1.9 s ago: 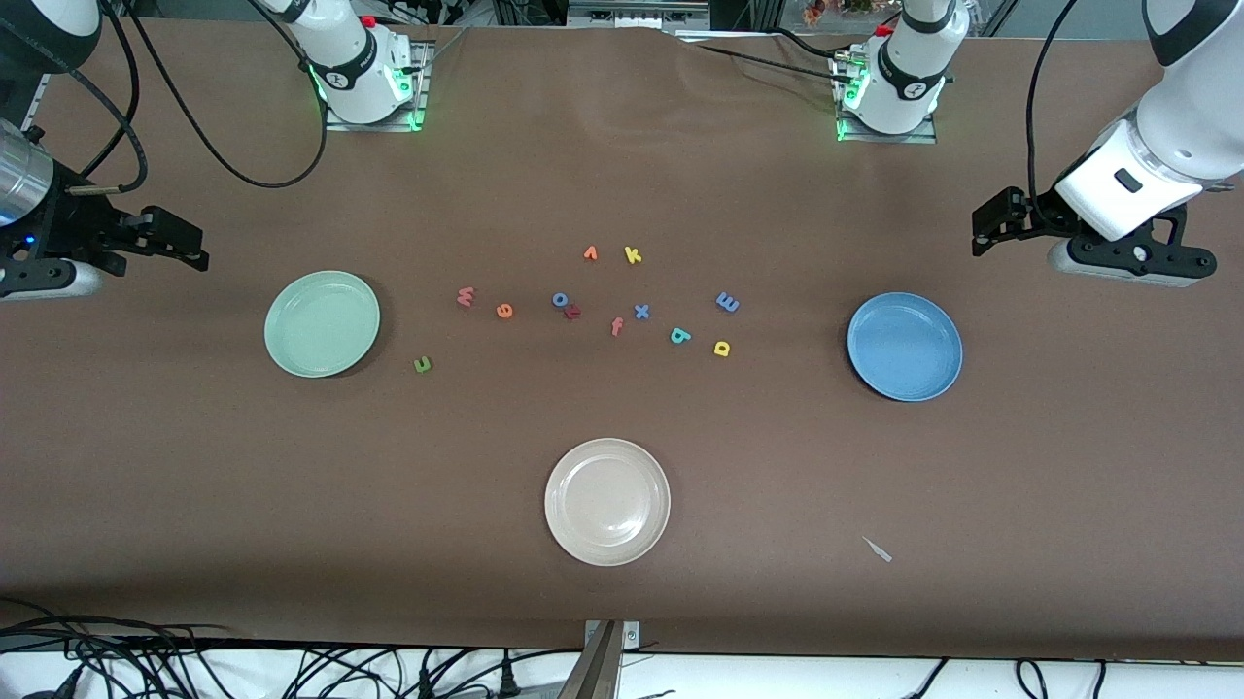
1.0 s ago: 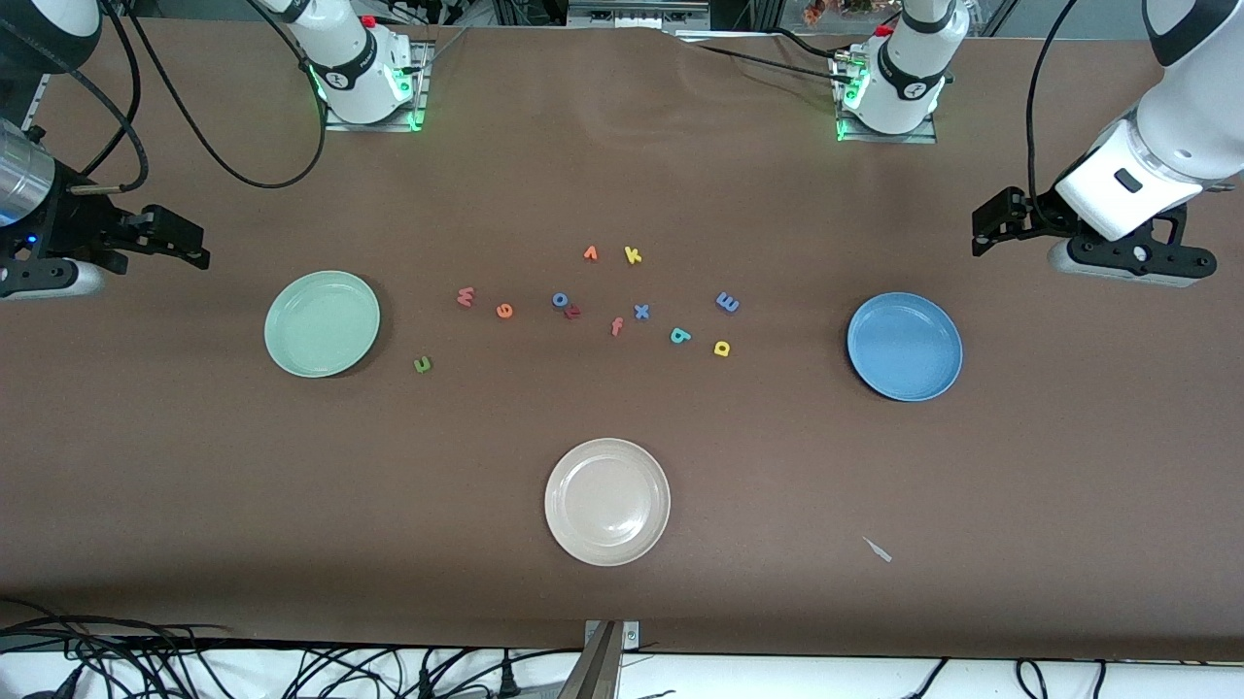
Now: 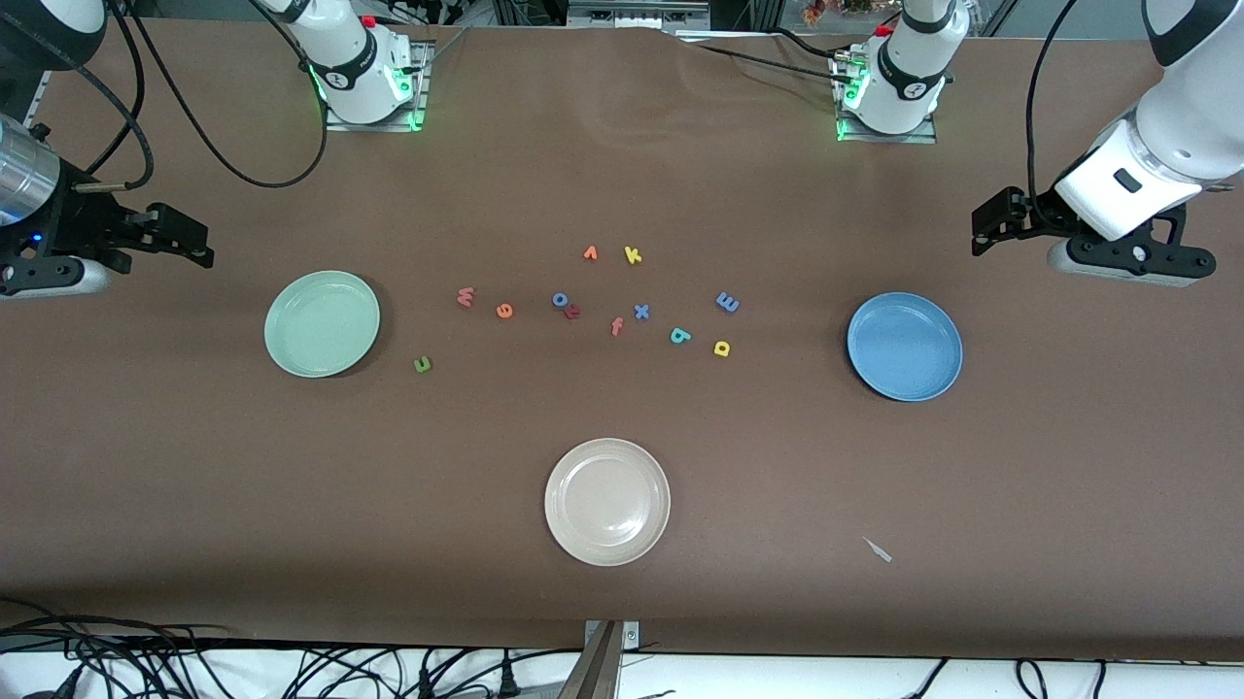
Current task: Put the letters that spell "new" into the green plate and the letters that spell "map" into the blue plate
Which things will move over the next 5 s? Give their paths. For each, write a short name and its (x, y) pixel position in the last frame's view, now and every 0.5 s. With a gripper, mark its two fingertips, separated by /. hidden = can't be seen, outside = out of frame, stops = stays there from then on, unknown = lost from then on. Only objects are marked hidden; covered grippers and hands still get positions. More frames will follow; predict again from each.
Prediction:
robot's left gripper: (977, 248)/(1051, 258) (969, 236)/(1042, 246) (963, 236)/(1035, 246) (962, 235)/(1035, 246) (962, 235)/(1035, 245) (962, 234)/(1035, 245) (959, 233)/(1031, 242) (862, 263)/(928, 264) (779, 297)/(837, 282) (736, 301)/(780, 276) (718, 311)/(754, 283)

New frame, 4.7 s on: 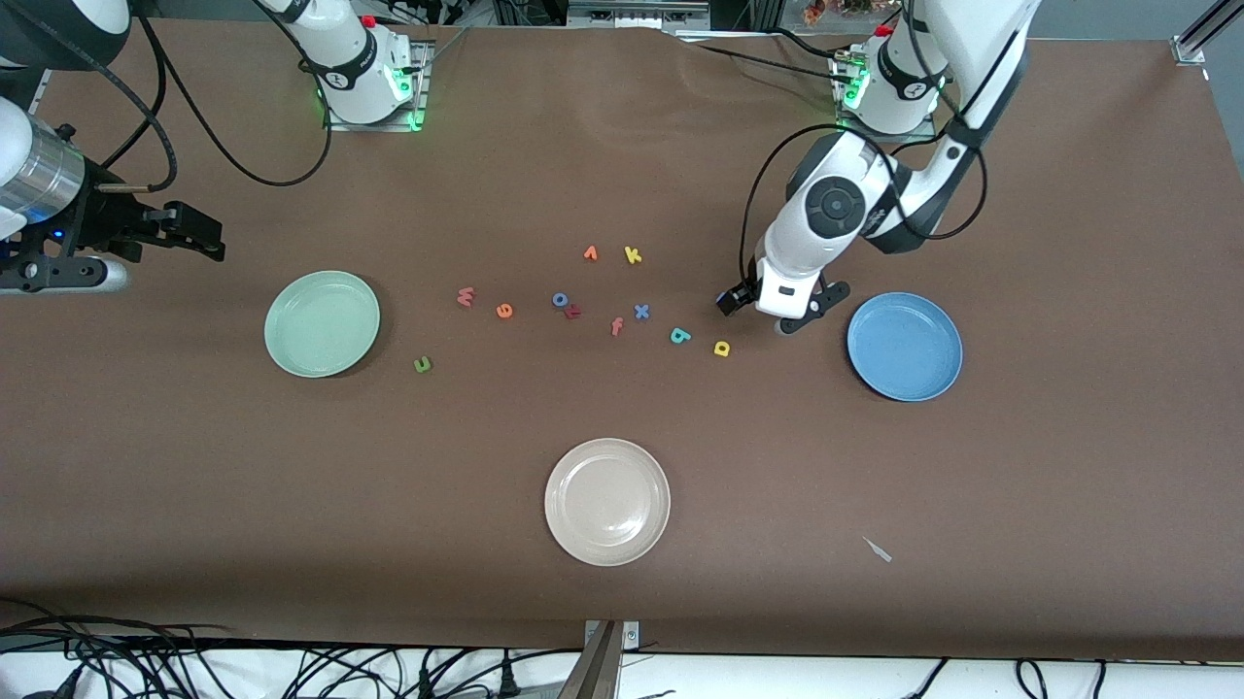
robot's left gripper: (729, 307)/(769, 281) (710, 308)/(741, 283) (719, 306)/(731, 296) (742, 314)/(752, 306) (797, 323)/(811, 316) (920, 353)/(936, 350) (957, 365)/(971, 364) (909, 359)/(933, 357) (844, 343)/(894, 332) (725, 331)/(767, 304) (669, 335)/(701, 304)
robot's right gripper: (143, 255)/(218, 254) (142, 259)/(218, 258) (145, 260)/(221, 258) (145, 260)/(221, 258) (144, 263)/(220, 261) (138, 275)/(214, 273) (144, 274)/(219, 272) (184, 311)/(252, 310) (220, 323)/(288, 315) (310, 370)/(372, 352) (348, 377)/(401, 355)

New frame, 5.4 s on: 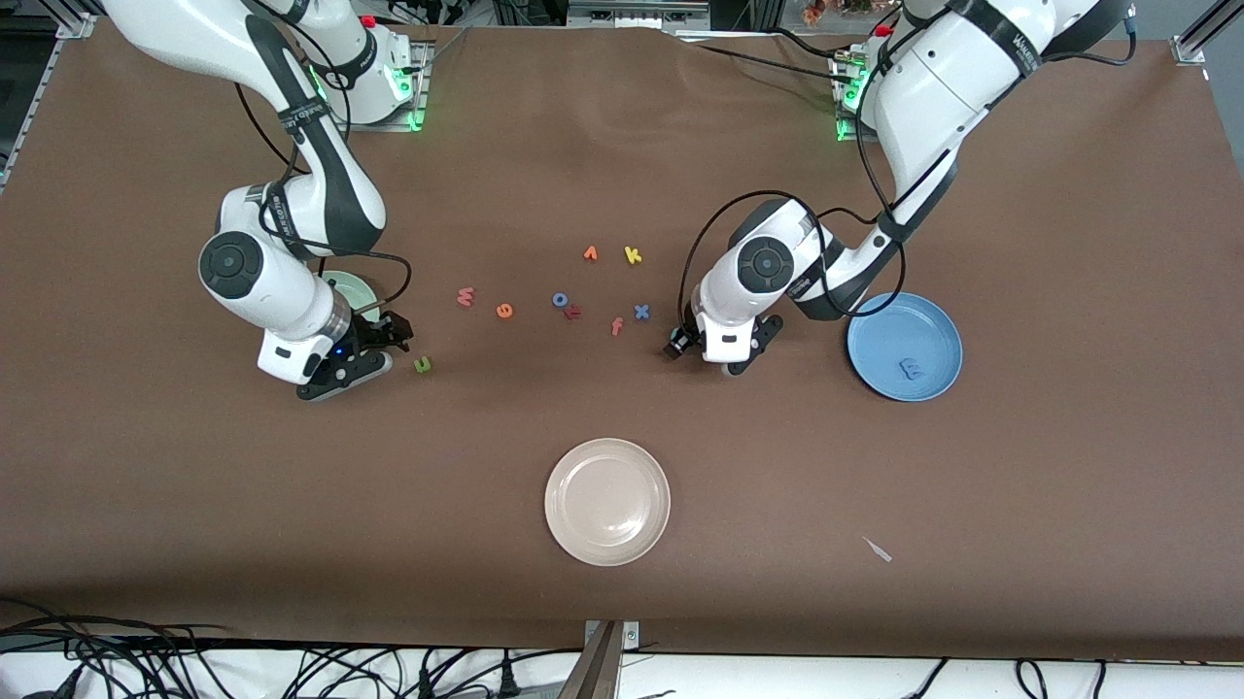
green letter n: (422, 363) (422, 363) hidden hidden hidden hidden hidden hidden hidden (309, 322) (309, 322)
robot's left gripper: (672, 347)/(697, 321) (669, 344)/(686, 325) (672, 340)/(682, 330) (677, 347)/(686, 336) (706, 337)/(717, 326) (819, 346)/(833, 339) (847, 333)/(861, 328) (872, 338)/(894, 332) (792, 327)/(841, 324) (712, 321)/(762, 326) (690, 324)/(738, 338)
robot's right gripper: (352, 369)/(402, 347) (364, 379)/(413, 358) (388, 380)/(433, 357) (403, 374)/(436, 358) (416, 369)/(429, 363) (364, 349)/(378, 342) (284, 311)/(299, 305) (290, 307)/(311, 298) (306, 305)/(342, 295) (393, 284)/(431, 282) (443, 274)/(478, 276)

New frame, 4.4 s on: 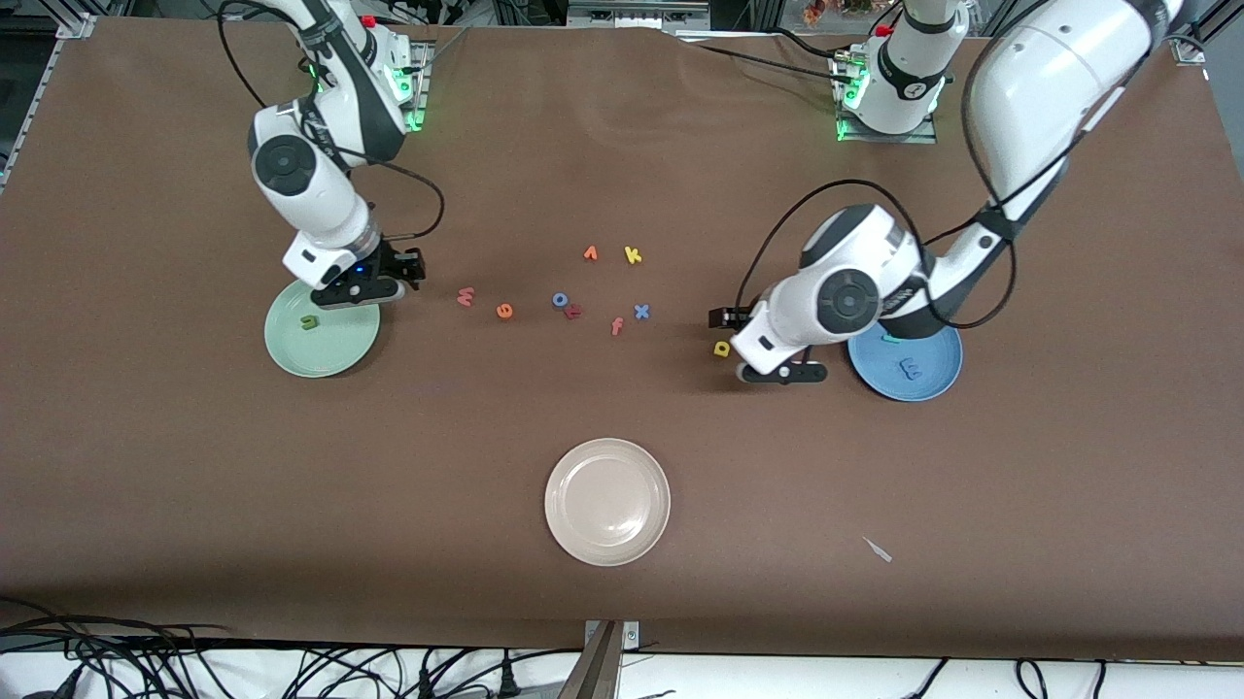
yellow letter a: (721, 348) hidden hidden hidden hidden hidden hidden (865, 336) stops
red letter w: (465, 297) (465, 297) (465, 297) (465, 297) hidden hidden hidden hidden (329, 320) stops
robot's left gripper: (723, 321)/(774, 321) (695, 321)/(744, 334) (694, 329)/(740, 342) (704, 339)/(735, 350) (720, 351)/(734, 355) (784, 345)/(799, 350) (876, 335)/(891, 339) (875, 325)/(901, 333) (864, 319)/(917, 337) (899, 297)/(962, 316) (904, 281)/(973, 294)
robot's right gripper: (374, 291)/(412, 286) (437, 274)/(473, 275) (456, 276)/(491, 277) (439, 288)/(474, 288) (447, 296)/(478, 296) (457, 300)/(470, 300) (371, 321)/(385, 319) (307, 315)/(331, 311) (385, 298)/(420, 300) (471, 301)/(503, 308) (501, 308)/(534, 316)

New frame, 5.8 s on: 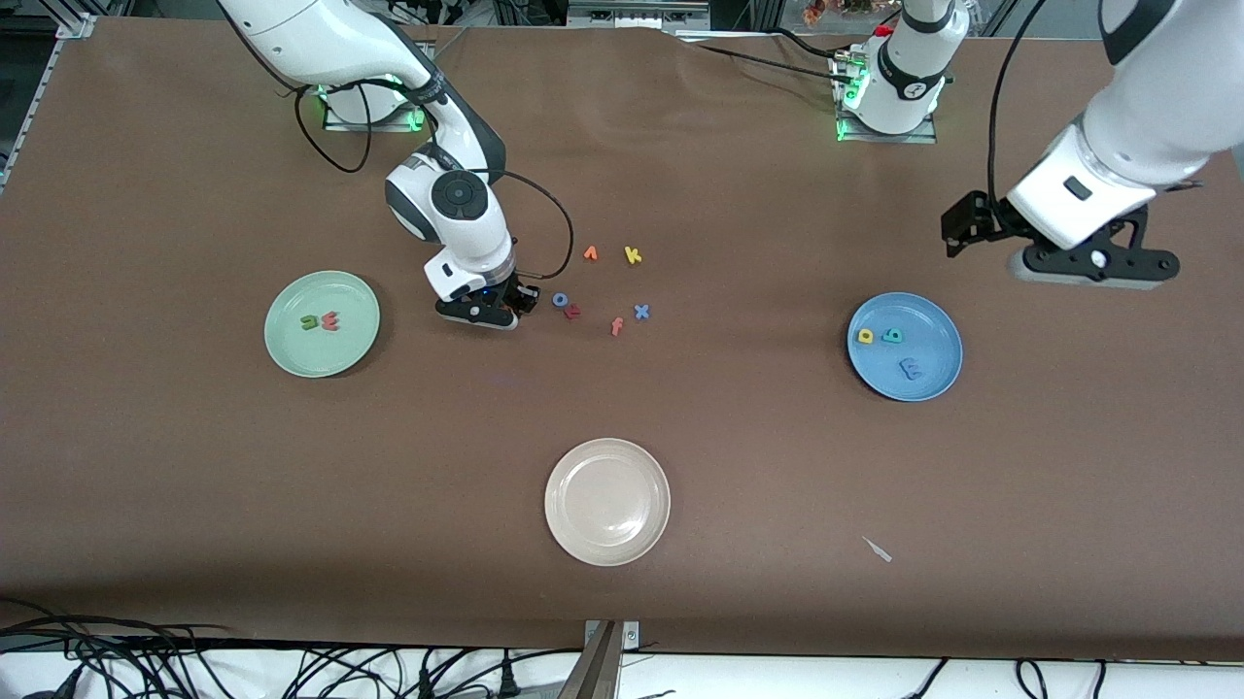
robot's left gripper: (953, 250)/(1031, 256) (941, 223)/(1019, 230) (964, 218)/(1038, 225) (952, 213)/(1027, 222) stops
robot's right gripper: (497, 310)/(518, 314) (445, 315)/(461, 316) (308, 315)/(327, 313) (315, 307)/(342, 304) (310, 307)/(343, 306) (253, 280)/(296, 276) (186, 249)/(253, 241) (157, 239)/(233, 232) (157, 231)/(227, 224) (144, 245)/(217, 238) (152, 252)/(226, 243)

